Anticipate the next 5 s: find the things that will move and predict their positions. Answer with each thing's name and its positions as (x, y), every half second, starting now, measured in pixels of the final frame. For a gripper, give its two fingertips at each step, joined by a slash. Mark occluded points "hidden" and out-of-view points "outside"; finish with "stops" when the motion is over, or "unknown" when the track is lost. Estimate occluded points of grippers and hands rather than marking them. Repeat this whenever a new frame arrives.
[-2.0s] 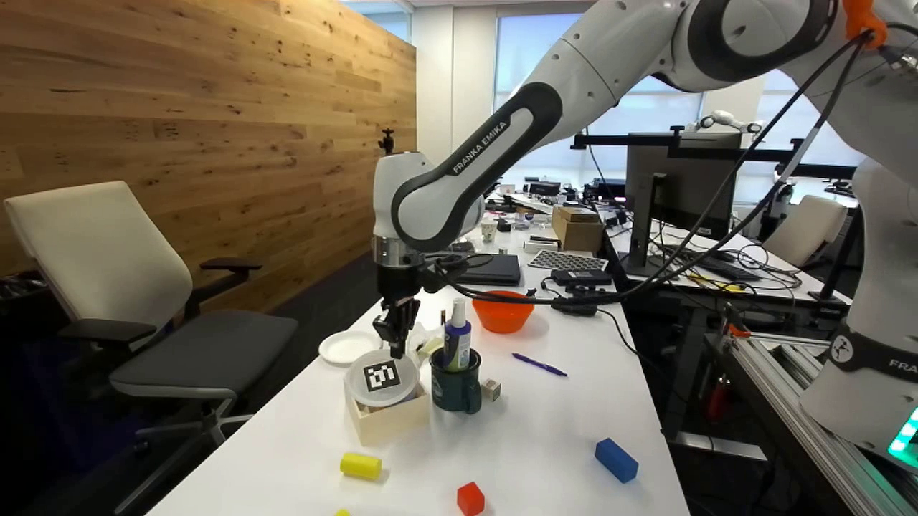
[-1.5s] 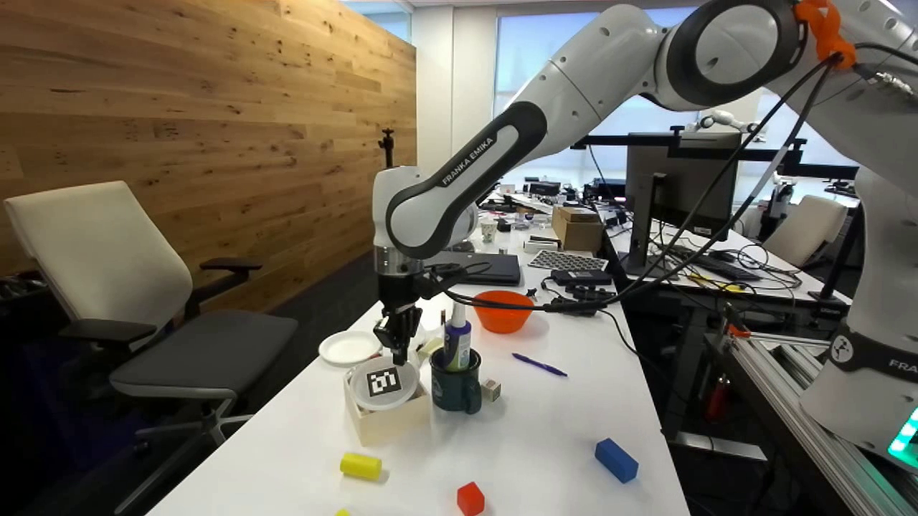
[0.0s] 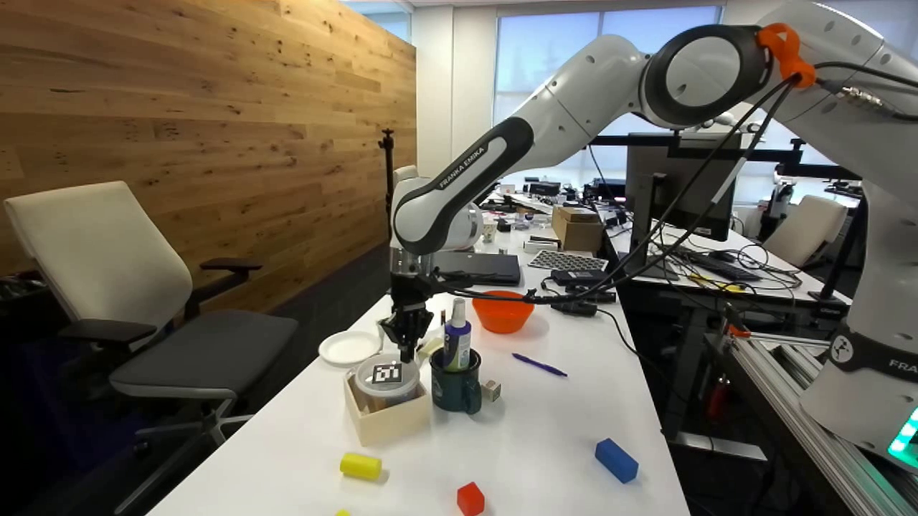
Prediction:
gripper: (409, 360)/(407, 361) (410, 361)/(408, 362) (411, 360)/(410, 360) (411, 360)/(409, 361) (414, 362)/(407, 364) (424, 360)/(402, 369) (424, 350)/(394, 361) (412, 335)/(381, 344) (402, 319)/(373, 334) (410, 343)/(391, 359) (399, 364)/(393, 369)

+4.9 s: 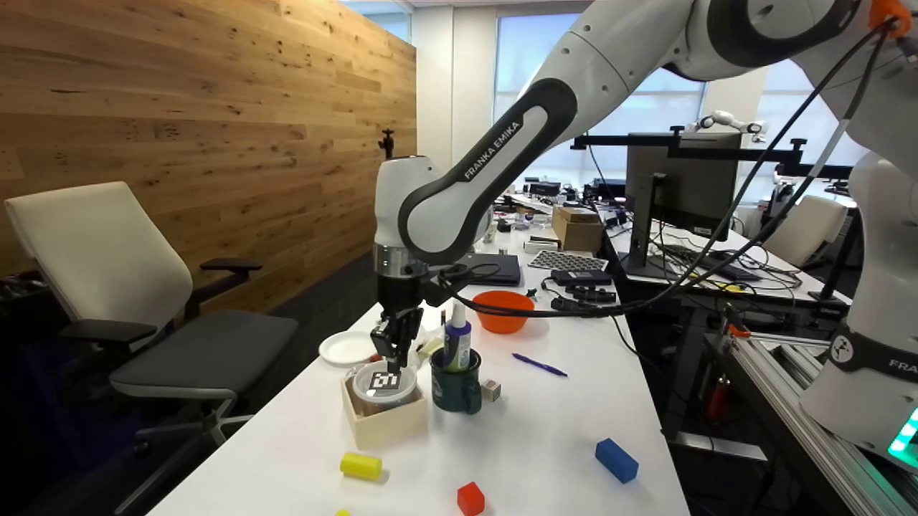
round plastic container with marker lid: (384, 388) (384, 388) (384, 388) (381, 385) (378, 382) (377, 381) (377, 386) (377, 395) (376, 407) (377, 413) (377, 414)
light wooden box: (384, 410) (384, 410) (384, 410) (383, 409) (382, 409) (382, 409) (382, 413) (382, 421) (382, 434) stops
yellow cylinder block: (360, 466) (360, 466) (360, 466) (360, 466) (360, 466) (360, 466) (360, 466) (358, 471) (351, 491) (344, 506) (344, 506)
gripper: (402, 364)/(394, 371) (392, 361)/(392, 361) (392, 396)/(391, 396) (388, 411)/(388, 412) (371, 394)/(371, 394) (371, 361)/(371, 361) (378, 379)/(378, 379) (379, 392)/(378, 392) (377, 402)/(377, 403) (379, 411)/(379, 411) (383, 403)/(382, 403)

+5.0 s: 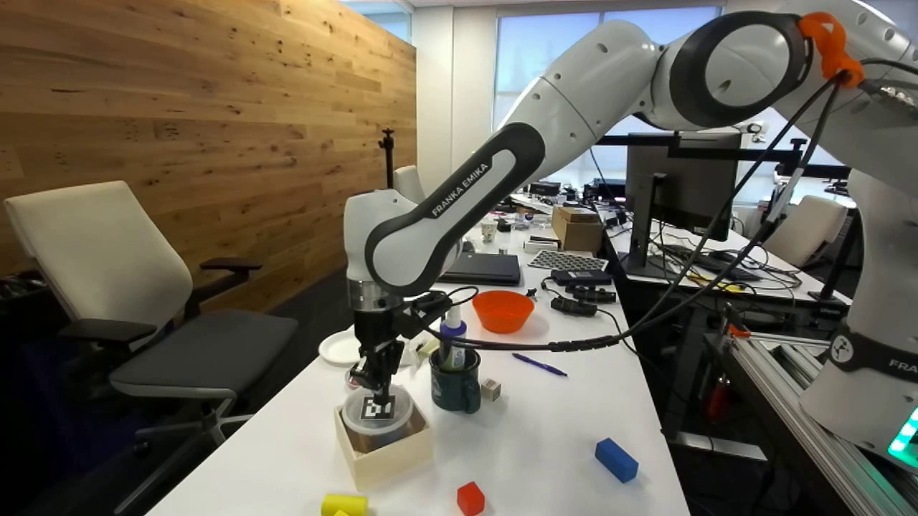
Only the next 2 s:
gripper: (383, 403)/(382, 403) (378, 344)/(377, 345) (386, 319)/(386, 319) (393, 303)/(393, 303) (403, 294)/(398, 298)

